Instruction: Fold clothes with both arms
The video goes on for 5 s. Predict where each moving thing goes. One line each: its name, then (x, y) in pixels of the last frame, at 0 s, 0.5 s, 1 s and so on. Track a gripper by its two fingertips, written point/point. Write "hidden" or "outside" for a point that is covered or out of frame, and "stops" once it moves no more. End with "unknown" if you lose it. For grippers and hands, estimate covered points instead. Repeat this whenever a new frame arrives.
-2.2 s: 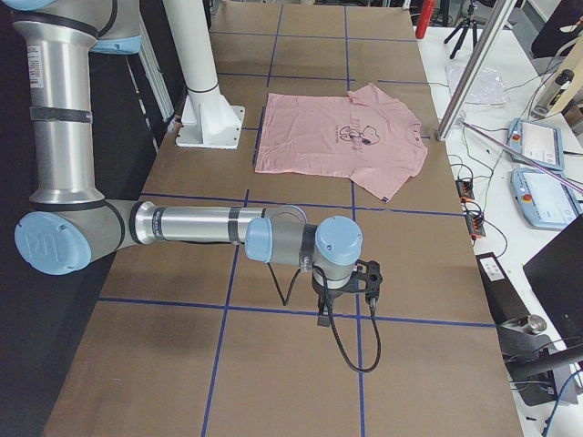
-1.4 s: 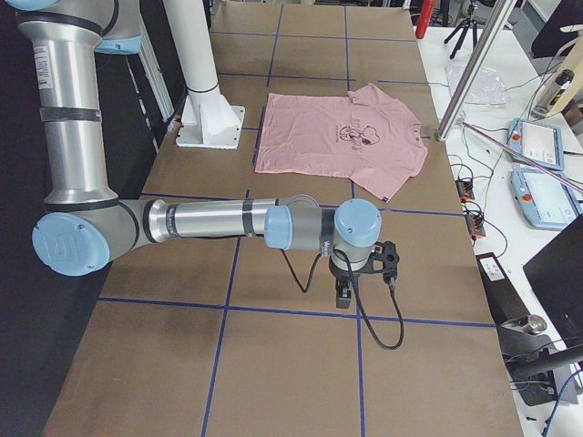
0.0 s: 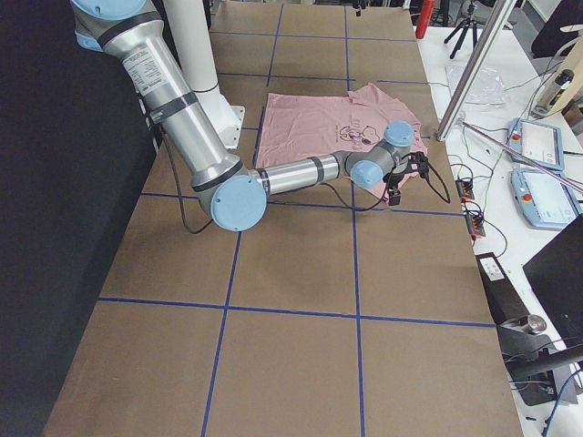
robot's left gripper: (363, 10)/(358, 17) (366, 10)/(360, 18) (366, 10)/(361, 18) (366, 10)/(361, 18) (366, 11)/(361, 18) (366, 11)/(361, 18) (366, 11)/(361, 18) (366, 11)/(360, 18) (366, 11)/(361, 18) (367, 12)/(362, 19) (369, 35)/(368, 42)
robot's right gripper: (386, 184)/(392, 205) (385, 185)/(390, 204) (383, 191)/(388, 209) (382, 192)/(387, 208) (382, 194)/(386, 205) (387, 192)/(387, 192) (385, 164)/(385, 164) (382, 145)/(382, 145) (387, 142)/(387, 143) (383, 136)/(387, 146) (372, 128)/(376, 144)

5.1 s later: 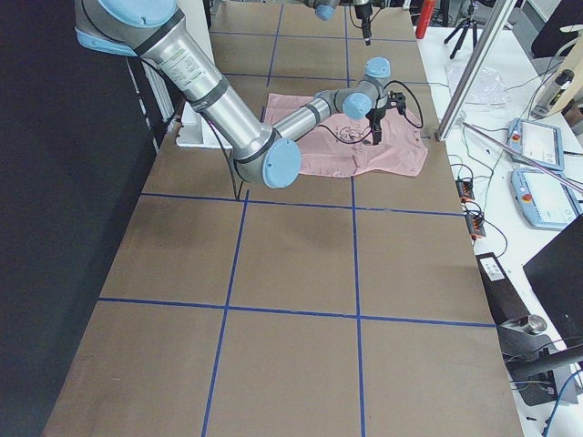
robot's left gripper: (369, 38)/(368, 46) (371, 67)/(372, 77) (368, 78)/(369, 87) (368, 82)/(369, 90) (369, 83)/(369, 90) (371, 85)/(371, 87) (373, 86)/(373, 86) (380, 88)/(380, 89) (372, 108)/(372, 108) (372, 116)/(372, 116) (373, 114)/(375, 116)
robot's right gripper: (371, 127)/(375, 144) (366, 134)/(368, 153) (367, 139)/(368, 158) (367, 140)/(369, 159) (367, 141)/(369, 160) (367, 142)/(368, 162) (366, 146)/(367, 165) (365, 148)/(366, 168) stops

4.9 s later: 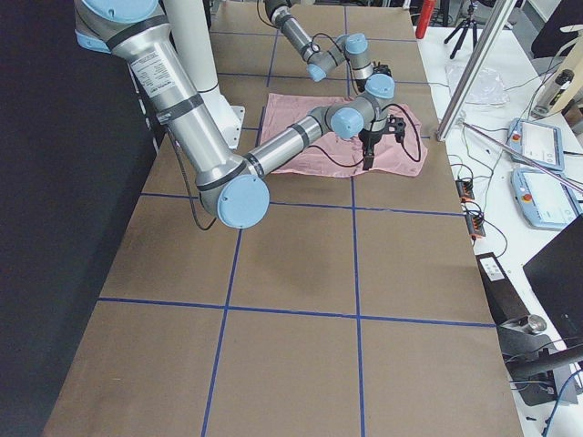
robot's left gripper: (373, 115)/(374, 116) (362, 106)/(367, 112) (342, 90)/(345, 96) (325, 69)/(328, 75) (320, 56)/(323, 63) stops
robot's right gripper: (364, 150)/(365, 169) (361, 147)/(361, 166) (333, 141)/(330, 160) (291, 137)/(286, 155) (268, 151)/(263, 168) (265, 158)/(260, 174) (264, 159)/(260, 176) (264, 161)/(260, 176) (262, 167)/(260, 174) stops

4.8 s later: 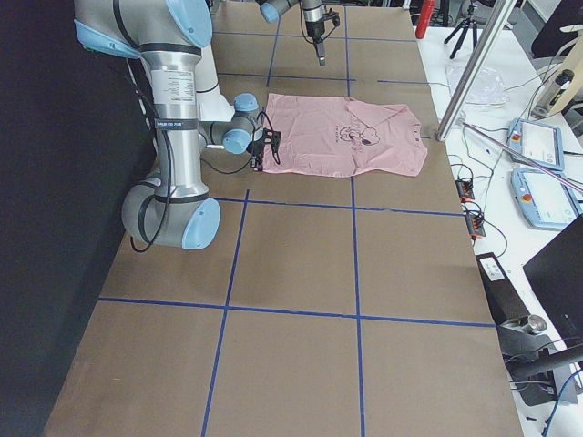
robot's left gripper: (319, 58)/(322, 66) (319, 60)/(322, 67) (298, 75)/(302, 84) (275, 87)/(280, 97) (271, 90)/(276, 100) (272, 91)/(276, 102) (272, 92)/(276, 101) (272, 92)/(276, 101) (273, 94)/(275, 100) (273, 96)/(274, 98) (272, 91)/(272, 92)
robot's right gripper: (261, 170)/(261, 170) (262, 164)/(262, 164) (266, 158)/(266, 158) (267, 156)/(267, 156) stops

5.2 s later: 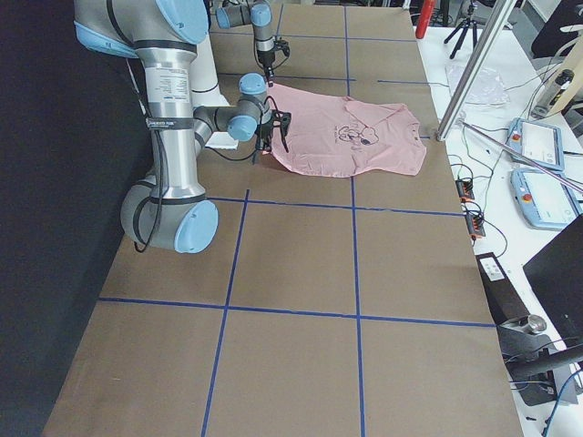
pink T-shirt: (340, 135) (326, 133) (312, 131) (312, 131) (325, 132) (337, 133) (343, 133) stops
robot's left gripper: (271, 87)/(271, 87) (263, 75)/(263, 76) (251, 66)/(251, 66) (269, 67)/(269, 67) (303, 67)/(303, 68) (330, 73)/(330, 73) (352, 78)/(352, 78) (359, 86)/(359, 86) (361, 87)/(361, 88) (361, 88)/(362, 88) (360, 82)/(363, 91)
robot's right gripper: (269, 151)/(269, 151) (253, 146)/(253, 146) (230, 140)/(230, 140) (261, 140)/(261, 140) (308, 142)/(308, 142) (350, 145)/(350, 145) (380, 151)/(380, 151) (387, 159)/(387, 159) (387, 159)/(387, 159) (383, 157)/(383, 158) (375, 150)/(374, 163)

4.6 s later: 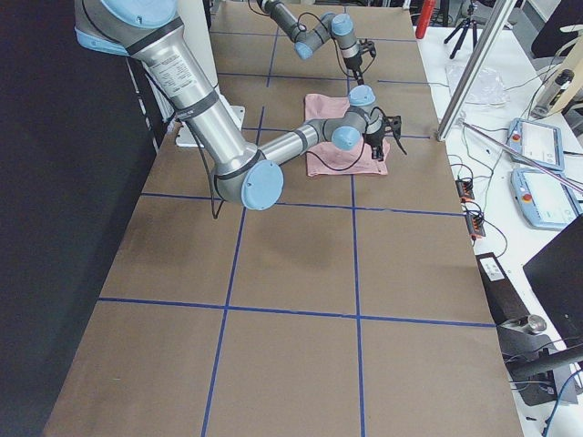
pink T-shirt: (346, 135) (346, 135) (346, 135) (346, 135) (346, 135) (346, 135) (346, 135) (346, 135) (339, 141) (331, 148) (311, 156)
robot's left gripper: (361, 87)/(362, 89) (360, 80)/(363, 90) (356, 80)/(360, 89) (354, 81)/(358, 90) (354, 81)/(358, 90) (354, 81)/(358, 89) (354, 80)/(358, 89) (354, 80)/(358, 89) (354, 79)/(358, 88) (353, 78)/(357, 87) (350, 76)/(353, 84)
robot's right gripper: (381, 157)/(381, 160) (369, 148)/(369, 163) (338, 152)/(335, 171) (319, 156)/(317, 174) (317, 161)/(315, 178) (316, 163)/(314, 179) (314, 163)/(312, 177) (311, 168)/(310, 173) (310, 170)/(309, 170) (288, 176)/(288, 177) (244, 176)/(243, 177)

